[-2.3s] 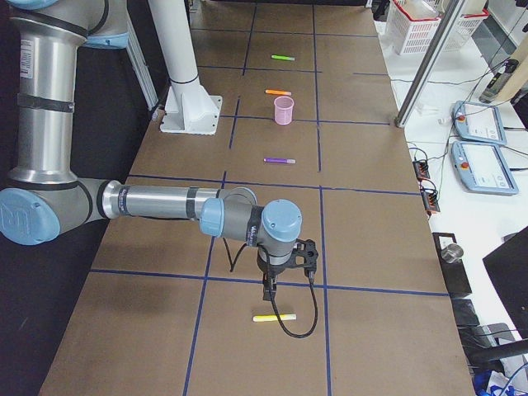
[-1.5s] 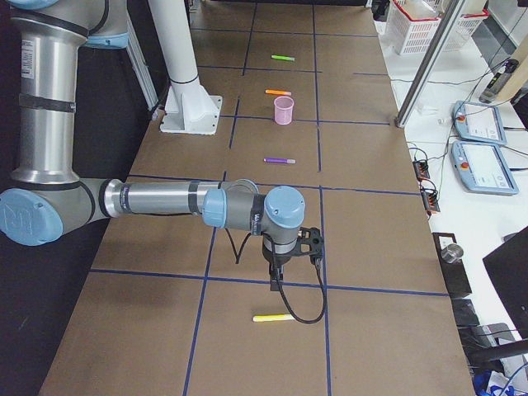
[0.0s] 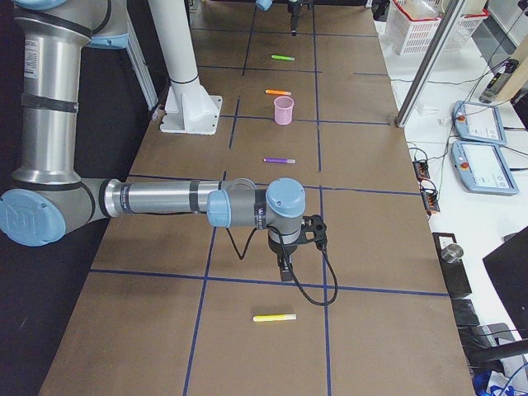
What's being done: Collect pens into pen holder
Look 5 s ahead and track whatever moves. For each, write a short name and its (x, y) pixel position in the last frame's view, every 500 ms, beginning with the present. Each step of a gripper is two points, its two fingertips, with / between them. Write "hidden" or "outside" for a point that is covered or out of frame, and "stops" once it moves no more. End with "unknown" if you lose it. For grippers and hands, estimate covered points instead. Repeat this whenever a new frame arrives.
green pen: (283, 58) (283, 58) (283, 58) (286, 58) (297, 60) (307, 62) (303, 75) (298, 88) (293, 101) (290, 105) (287, 109)
robot's left gripper: (295, 29)/(294, 37) (290, 49)/(288, 57) (287, 57)/(286, 62) (287, 59)/(286, 61) (296, 58)/(296, 59) (312, 62)/(311, 64) (313, 78)/(312, 79) (304, 91)/(303, 92) (297, 100)/(296, 102) (296, 95)/(292, 101) (296, 73)/(290, 82)

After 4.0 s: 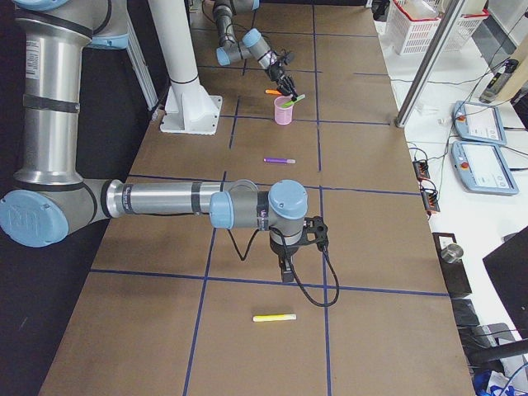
green pen: (293, 101) (290, 105) (287, 109) stops
yellow pen: (275, 318) (275, 318) (275, 318) (275, 318) (275, 318) (275, 318) (278, 314) (283, 308) (306, 276) (323, 206) (331, 146)
robot's left gripper: (297, 100)/(296, 102) (296, 94)/(291, 101) (296, 72)/(290, 81) (295, 53)/(288, 63) (295, 51)/(288, 60) (295, 50)/(288, 59) (294, 49)/(288, 59) (294, 50)/(288, 59) (294, 50)/(288, 60) (294, 53)/(288, 63) (294, 55)/(289, 66)
robot's right gripper: (281, 248)/(285, 277) (281, 248)/(285, 276) (280, 249)/(285, 278) (278, 277)/(283, 306) (278, 295)/(283, 322) (280, 303)/(284, 326) (280, 307)/(283, 323) (286, 307)/(287, 312) (311, 270)/(314, 275) (338, 204)/(341, 208) (339, 136)/(340, 140)

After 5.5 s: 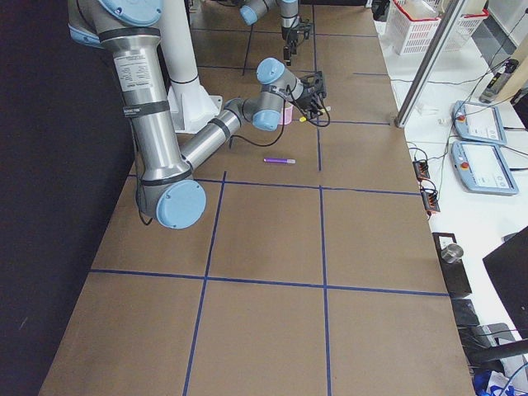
yellow pen: (315, 114) (304, 106) (292, 98) (287, 97) (286, 100) (285, 103) (285, 107) stops
robot's left gripper: (294, 56)/(289, 66) (293, 56)/(289, 66) (293, 56)/(289, 66) (293, 57)/(290, 67) (293, 57)/(290, 67) (293, 57)/(290, 67) (293, 57)/(290, 67) (293, 61)/(290, 70) (291, 72)/(290, 82) (290, 84)/(289, 93) (289, 90)/(288, 97)
robot's right gripper: (321, 110)/(321, 114) (305, 96)/(305, 99) (294, 92)/(294, 95) (288, 93)/(288, 96) (289, 95)/(289, 98) (290, 97)/(290, 100) (291, 91)/(289, 102) (295, 93)/(294, 108) (304, 104)/(305, 118) (310, 113)/(314, 129) (310, 115)/(314, 131)

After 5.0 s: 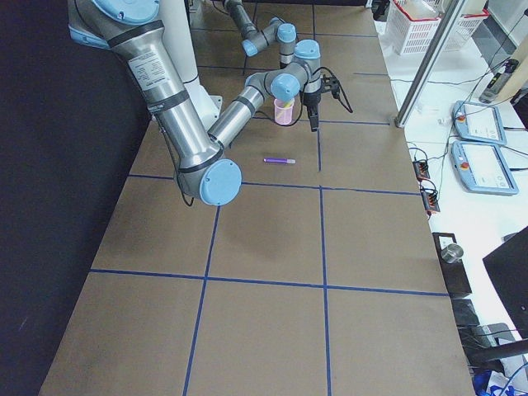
robot's left gripper: (288, 90)/(287, 97) (286, 92)/(286, 98) (285, 94)/(284, 97) (285, 93)/(285, 95) (297, 82)/(296, 83) (303, 77)/(301, 78) (300, 87)/(298, 89) (301, 93)/(300, 95) (301, 95)/(298, 98) (302, 88)/(292, 97) (303, 78)/(293, 87)
robot's right gripper: (310, 115)/(314, 131) (310, 115)/(314, 131) (310, 115)/(314, 131) (310, 115)/(314, 131) (310, 117)/(313, 133) (310, 117)/(313, 133) (310, 117)/(314, 133) (310, 117)/(314, 133) (310, 117)/(314, 133) (310, 118)/(314, 134) (307, 125)/(311, 141)

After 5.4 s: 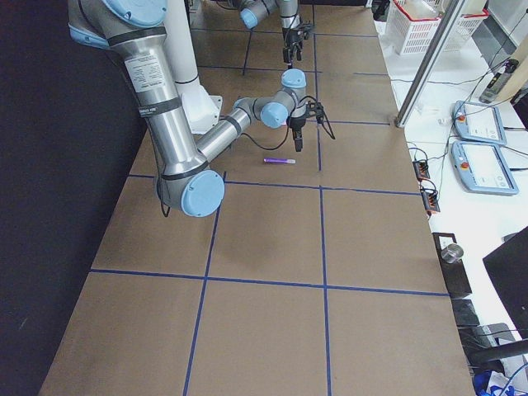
purple pen: (280, 161) (280, 161) (280, 161) (284, 157) (289, 151) (295, 145) (307, 112) (302, 101) (294, 98) (288, 98) (286, 102)
robot's right gripper: (297, 134)/(299, 150) (289, 152)/(289, 164) (286, 155)/(286, 167) (283, 157)/(284, 165) (283, 159)/(283, 162) (297, 145)/(297, 147) (311, 109)/(311, 112) (305, 89)/(305, 93) (295, 89)/(295, 92) (291, 95)/(291, 98) (291, 95)/(291, 98)

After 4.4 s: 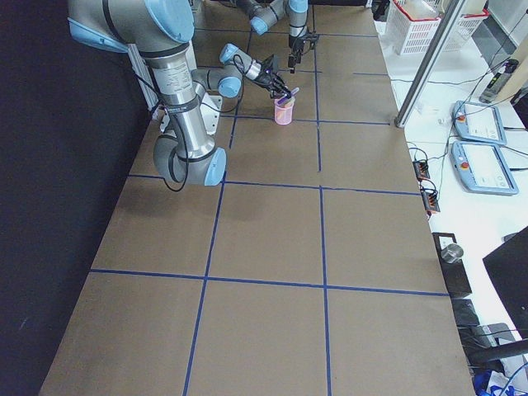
robot's left gripper: (298, 65)/(292, 74) (298, 65)/(292, 74) (298, 65)/(292, 74) (298, 65)/(292, 74) (301, 61)/(295, 70) (315, 36)/(307, 44) (316, 5)/(310, 12) outside/(295, 3) outside/(289, 1) outside outside
robot's right gripper: (291, 94)/(291, 97) (291, 96)/(291, 98) (291, 90)/(290, 99) (295, 89)/(294, 103) (306, 102)/(305, 116) (322, 133)/(327, 150) (331, 197)/(342, 219) (298, 254)/(304, 283) (289, 257)/(295, 286) (284, 252)/(287, 281) (281, 252)/(284, 281)

